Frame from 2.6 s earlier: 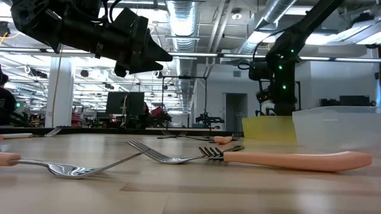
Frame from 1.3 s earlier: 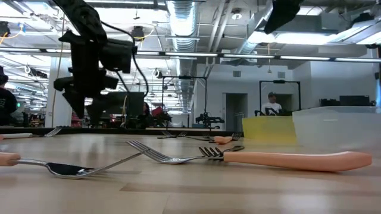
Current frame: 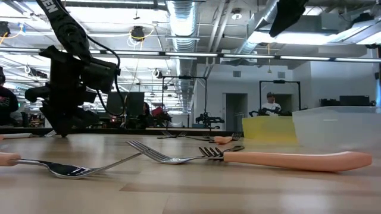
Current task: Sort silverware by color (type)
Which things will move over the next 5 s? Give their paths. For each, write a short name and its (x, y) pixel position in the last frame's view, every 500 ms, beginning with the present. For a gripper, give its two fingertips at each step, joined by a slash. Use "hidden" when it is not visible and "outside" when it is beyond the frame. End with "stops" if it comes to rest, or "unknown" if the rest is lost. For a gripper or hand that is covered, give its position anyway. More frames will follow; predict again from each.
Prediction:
white-handled fork: (30, 135) (30, 135) (30, 135) (30, 135) (30, 135) (34, 135) (39, 135) (39, 135) (39, 135) (37, 127) (60, 128)
robot's left gripper: (57, 132)/(62, 135) (79, 124)/(83, 128) (66, 124)/(80, 134) (46, 125)/(62, 135) (47, 130)/(56, 135) (66, 133)/(67, 133) (85, 124)/(88, 126) (80, 116)/(95, 124) (69, 126)/(85, 135) (72, 135)/(76, 137) (102, 131)/(102, 131)

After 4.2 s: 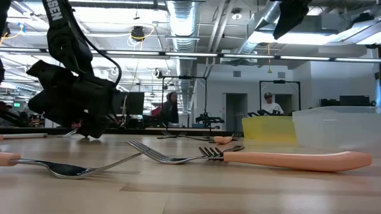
white-handled fork: (39, 135) (36, 122) (76, 132) (113, 124) (138, 112) (157, 87) (165, 71) (153, 104) (156, 127) (169, 143) (169, 143)
robot's left gripper: (67, 130)/(82, 138) (79, 136)/(79, 137) (118, 122)/(118, 122) (145, 103)/(145, 103) (165, 87)/(165, 87) (177, 56)/(177, 56) (174, 32)/(174, 32) (172, 8)/(172, 8) (171, 31)/(171, 31) (164, 64)/(165, 60) (179, 101)/(180, 102)
robot's right gripper: (274, 36)/(275, 39) (277, 38)/(278, 40) (276, 38)/(277, 40) (276, 38)/(277, 40) (274, 35)/(274, 38) (271, 32)/(271, 36) (254, 47)/(252, 52) (230, 23)/(226, 30) (211, 14)/(205, 26) outside outside

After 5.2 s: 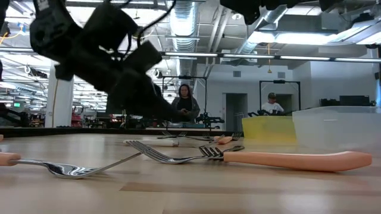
white-handled fork: (169, 143) (169, 143) (172, 143) (170, 137) (155, 85) (144, 31) (123, 5) (121, 4) (124, 6) (150, 23) (210, 45)
robot's left gripper: (181, 118)/(181, 121) (176, 155)/(173, 162) (173, 161)/(173, 162) (184, 144)/(185, 144) (172, 92)/(171, 90) (163, 4)/(161, 1) outside outside outside outside (171, 13)/outside
robot's right gripper: outside/(222, 1) outside/(223, 4) outside/(223, 5) outside/(222, 8) outside/(221, 5) outside/(214, 10) outside outside outside outside outside

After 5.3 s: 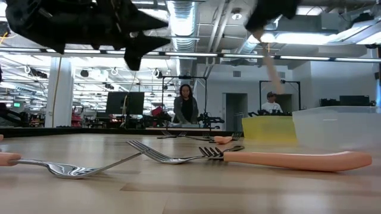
white-handled fork: (269, 63) (320, 79) (356, 95) (362, 110) hidden hidden hidden hidden hidden hidden hidden
orange-handled fork: (1, 138) (1, 138) (1, 138) (1, 138) (1, 138) (1, 138) (1, 138) (1, 138) (2, 137) hidden (11, 143)
robot's left gripper: (171, 40)/(169, 27) (162, 54)/(163, 43) (161, 58)/(162, 47) (161, 58)/(162, 47) (161, 58)/(162, 48) (136, 70)/(123, 59) (58, 92)/(60, 80) outside/(3, 96) outside outside outside
robot's right gripper: (243, 24)/(243, 24) (289, 59)/(289, 59) (319, 84)/(319, 84) (324, 107)/(324, 107) (324, 118)/(325, 117) (310, 95)/(310, 95) (303, 87)/(303, 88) (303, 87)/(303, 88) (303, 86)/(303, 88) (303, 87)/(303, 88) (298, 86)/(298, 86)

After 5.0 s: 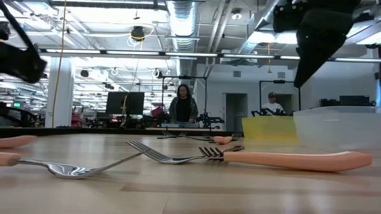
orange-handled fork: (11, 143) (58, 74) (110, 27) (149, 9) (181, 10) (194, 10) (201, 9) (204, 7) (202, 11) (206, 13) (233, 26)
robot's left gripper: outside (87, 66)/(87, 64) (132, 5)/(132, 3) outside outside outside outside outside outside outside (192, 6)/outside
robot's right gripper: (298, 86)/(298, 86) (247, 56)/(250, 59) outside/(204, 9) outside outside outside outside outside outside/(183, 3) (184, 4)/(184, 5) (219, 30)/(219, 30)

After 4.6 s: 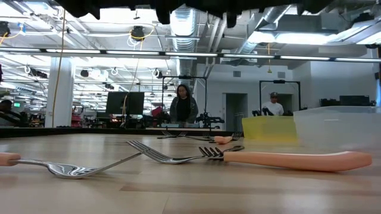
orange-handled fork: (208, 13) (239, 29) (271, 81) (278, 107) (279, 119) hidden hidden hidden hidden hidden hidden
robot's left gripper: outside (190, 7)/outside (189, 18)/(193, 4) (187, 25)/(191, 12) (187, 26)/(191, 13) (186, 31)/(190, 18) (176, 51)/(183, 43) (168, 71)/(177, 64) (165, 89)/(175, 85) (172, 111)/(183, 109) (171, 127)/(183, 129)
robot's right gripper: (187, 4)/(187, 5) (229, 43)/(230, 43) (273, 90)/(274, 90) (285, 118)/(285, 118) (290, 129)/(290, 128) (289, 125)/(288, 123) (281, 91)/(281, 89) (281, 53)/(284, 55) (282, 49)/(284, 52) stops

